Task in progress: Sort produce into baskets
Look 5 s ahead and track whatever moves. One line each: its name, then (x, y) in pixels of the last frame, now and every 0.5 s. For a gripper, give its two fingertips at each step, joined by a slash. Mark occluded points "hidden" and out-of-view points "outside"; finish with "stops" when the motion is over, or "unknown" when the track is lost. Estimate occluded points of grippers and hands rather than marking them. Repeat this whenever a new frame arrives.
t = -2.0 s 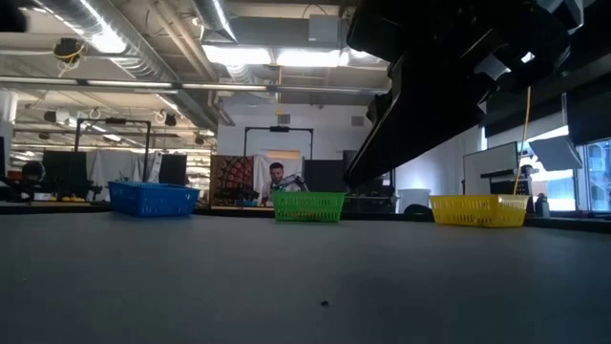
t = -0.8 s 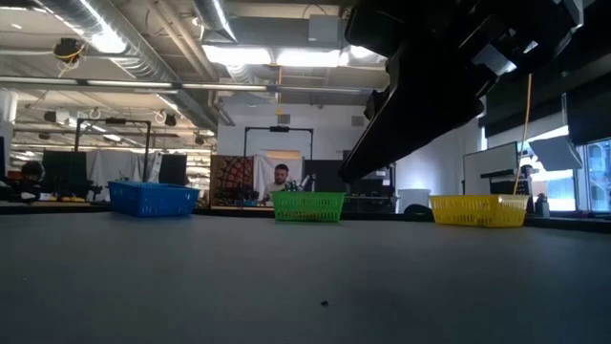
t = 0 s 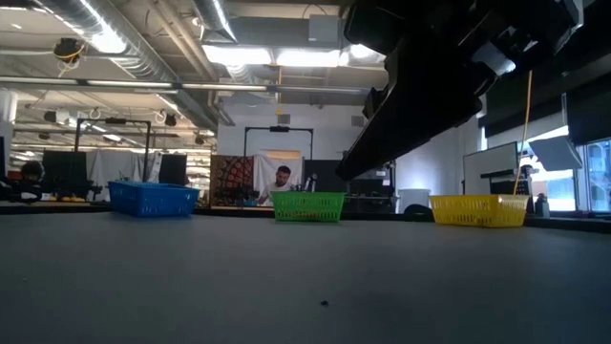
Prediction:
green vegetable: hidden hidden hidden hidden (146, 28) (200, 2) hidden hidden hidden hidden (403, 104)
robot's left gripper: outside outside outside outside (119, 48)/(115, 43) outside outside outside (242, 5)/outside (234, 11)/outside (235, 12)/outside
robot's right gripper: (349, 172)/(343, 179) (347, 170)/(341, 177) (347, 170)/(341, 177) (329, 152)/(325, 169) (272, 59)/(276, 100) outside/(231, 46) outside/(222, 28) (219, 3)/(220, 11) (233, 33)/(235, 40) (336, 87)/(337, 91) (411, 124)/(411, 124)

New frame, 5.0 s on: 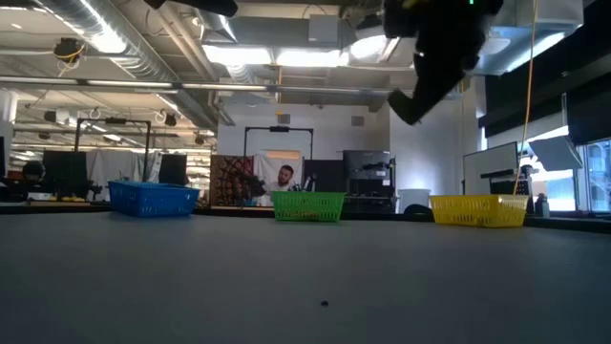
green vegetable: (403, 104) (425, 124) (448, 145) (468, 170) (478, 194) (481, 210) (482, 217) stops
robot's left gripper: (235, 12)/outside (236, 12)/outside (236, 12)/outside (233, 21)/(232, 3) (231, 34)/(231, 19) stops
robot's right gripper: (411, 124)/(411, 124) (448, 147)/(448, 145) (463, 156)/(465, 154) (480, 179)/(483, 177) (483, 201)/(487, 199) (489, 211)/(492, 209) (489, 209)/(498, 202) (507, 170)/(514, 165) (521, 160)/(524, 154) (536, 156)/(535, 150) (607, 201)/(601, 191)

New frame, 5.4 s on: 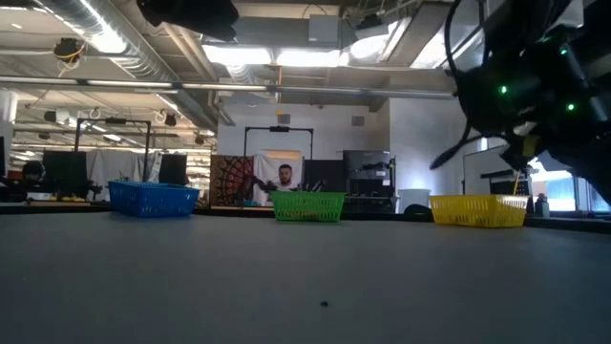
small dark vegetable: hidden hidden hidden hidden hidden hidden (527, 177) (487, 170) (484, 188) (489, 211) (491, 219)
robot's right gripper: outside outside outside outside outside (598, 204)/(596, 200) (544, 189)/(546, 188) (477, 171)/(482, 171) (483, 190)/(488, 189) (487, 200)/(498, 197) (491, 177)/(501, 174)

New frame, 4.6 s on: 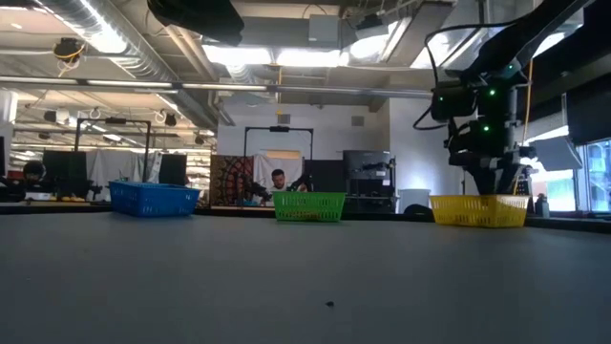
robot's right gripper: (486, 202)/(498, 199) (488, 167)/(498, 165) (519, 149)/(528, 150) (564, 137)/(570, 139) outside outside outside outside outside outside outside

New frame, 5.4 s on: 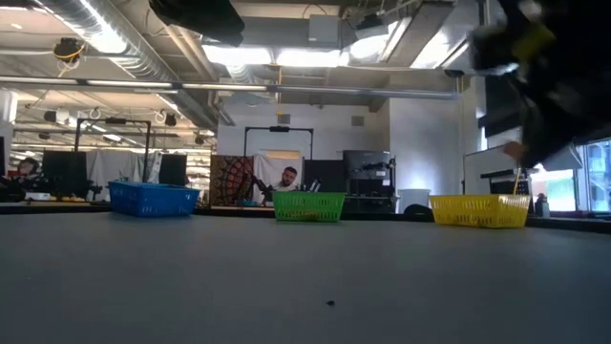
reddish-orange produce piece: (517, 152) (405, 98) (336, 9) (329, 3) (328, 2) (327, 16) (260, 35) (210, 82) (168, 135) (156, 162) (151, 182)
robot's left gripper: (241, 42)/(241, 32) (260, 22)/(263, 4) (291, 7)/outside (320, 8)/outside outside (328, 5)/(328, 5) (262, 22)/(263, 21) (193, 77)/(193, 77) (168, 134)/(168, 134) (158, 153)/(160, 155) (146, 184)/(148, 185)
robot's right gripper: (530, 168)/(526, 161) (407, 120)/(407, 116) (332, 40)/(334, 38) (326, 31)/(327, 28) (321, 24)/(322, 20) (326, 35)/(330, 28) (422, 95)/(416, 99) (526, 188)/(507, 192) (577, 278)/(559, 270) (553, 271)/(538, 263) (536, 265)/(524, 258)

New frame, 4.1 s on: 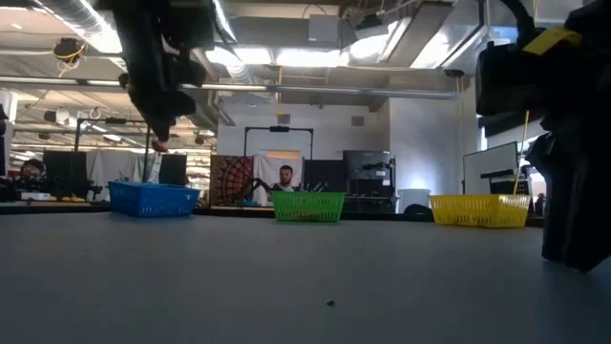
reddish-orange produce piece: (159, 146) (155, 166) (151, 186) (147, 202) hidden hidden hidden hidden hidden hidden hidden
robot's left gripper: (164, 139)/(164, 139) (155, 158)/(157, 160) (141, 187)/(144, 189) (135, 181)/(144, 190) (154, 154)/(165, 159) (174, 146)/(182, 147) (178, 144)/(185, 144) (178, 144)/(185, 144) (178, 144)/(185, 144) (179, 144)/(185, 144) (213, 113)/(216, 105)
robot's right gripper: (568, 275)/(551, 267) (545, 268)/(532, 261) (535, 265)/(524, 258) (533, 264)/(524, 258) (609, 235)/(578, 237) outside outside outside outside outside (605, 137)/(596, 137)

